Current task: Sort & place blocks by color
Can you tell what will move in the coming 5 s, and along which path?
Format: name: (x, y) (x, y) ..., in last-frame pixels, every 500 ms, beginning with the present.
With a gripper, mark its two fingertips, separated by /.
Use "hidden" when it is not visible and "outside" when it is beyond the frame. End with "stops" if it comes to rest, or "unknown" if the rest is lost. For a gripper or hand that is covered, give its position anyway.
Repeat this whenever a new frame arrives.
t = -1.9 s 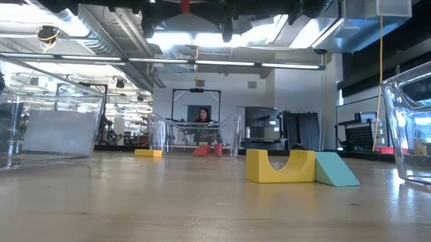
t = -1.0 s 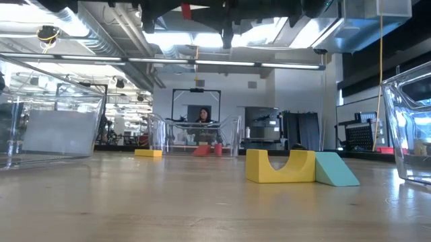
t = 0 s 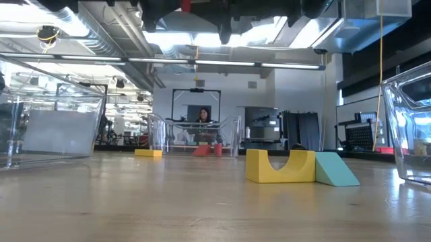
red flat block: (186, 4) (186, 9) (177, 7) (162, 5) (147, 4) (147, 4) (147, 2) (146, 2) (145, 2) (144, 2) (153, 43)
robot's left gripper: outside (189, 3)/outside outside outside outside outside outside outside outside outside (173, 32)/(174, 25)
robot's right gripper: outside/(183, 6) (183, 1)/(184, 11) outside/(189, 17) (240, 20)/(240, 42) (259, 7)/(257, 33) stops

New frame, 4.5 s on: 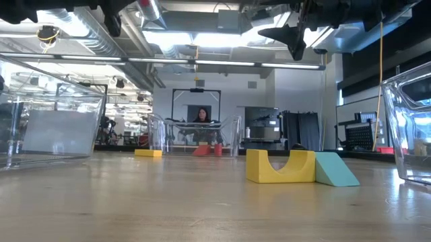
red flat block: (144, 2) (153, 43) (163, 84) (172, 125) (168, 141) (168, 151) stops
robot's left gripper: outside (173, 32)/(174, 25) (191, 96)/(194, 94) (179, 123)/(183, 123) (170, 123)/(179, 124) (177, 88)/(189, 84) (174, 28)/(179, 9) (157, 6)/outside outside outside (152, 47)/(152, 28)

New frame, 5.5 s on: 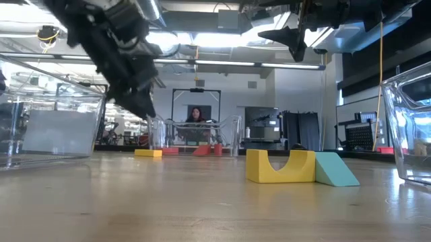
yellow rectangular block: (148, 153) (148, 153) (152, 153) (159, 153) (169, 153) (170, 155) (170, 155) (162, 156) (144, 157) (134, 157) (134, 157)
robot's left gripper: (147, 118)/(154, 116) (151, 137)/(151, 137) (150, 146)/(150, 146) (140, 156)/(140, 156) (129, 155)/(129, 155) (162, 126)/(162, 126) (180, 144)/(180, 144) (162, 155)/(162, 155) (137, 153)/(137, 153) (161, 118)/(161, 118) (163, 112)/(153, 112)

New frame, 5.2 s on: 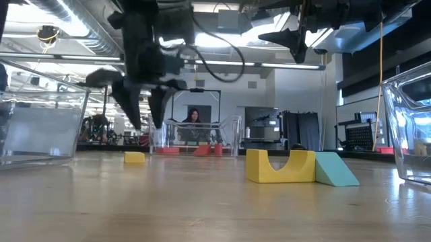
yellow rectangular block: (134, 157) (134, 157) (134, 157) (134, 157) (133, 157) (132, 157) (132, 157) (132, 157) (137, 157) (171, 92) (192, 36)
robot's left gripper: (157, 127)/(139, 129) (143, 141)/(121, 141) (144, 146)/(121, 146) (140, 147)/(118, 147) (140, 148)/(117, 147) (134, 157)/(112, 156) (138, 158)/(116, 157) (138, 159)/(115, 157) (144, 159)/(125, 158) (170, 119)/(163, 118) (197, 26)/(197, 20)

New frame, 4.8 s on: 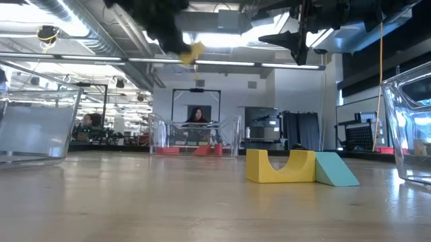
yellow rectangular block: (192, 53) (193, 11) (190, 10) (81, 5) hidden hidden hidden hidden hidden hidden hidden
robot's left gripper: (192, 58)/(190, 54) (195, 18)/(195, 8) (195, 16)/(195, 6) (111, 11)/outside outside outside outside (163, 7)/outside (186, 9)/outside (186, 7)/outside outside
robot's right gripper: (258, 11)/(259, 39) (259, 8)/(257, 34) (259, 9)/(257, 33) (259, 11)/(257, 35) (260, 14)/(258, 38) (260, 14)/(258, 38) (260, 14)/(258, 38) (259, 13)/(258, 37) (258, 21)/(260, 47) (302, 112)/(322, 114) (300, 152)/(323, 153)

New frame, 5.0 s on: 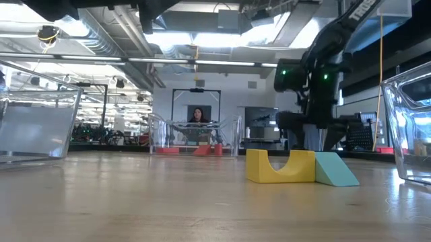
yellow rectangular block: hidden hidden (316, 132) (281, 58) (253, 5) (233, 8) (217, 10) (217, 8) (186, 9) (161, 4) (155, 2)
robot's left gripper: outside outside outside (185, 7)/outside (186, 7)/outside (201, 10)/outside (219, 6)/outside (219, 1)/outside (193, 8)/outside (159, 0)/outside outside
robot's right gripper: (300, 152)/(323, 153) (313, 165)/(327, 162) (317, 151)/(324, 152) (280, 56)/(281, 67) outside/(254, 0) (234, 2)/(233, 14) (215, 2)/(216, 14) (216, 0)/(216, 13) (244, 10)/(247, 45) outside/(276, 21) outside/(275, 9)

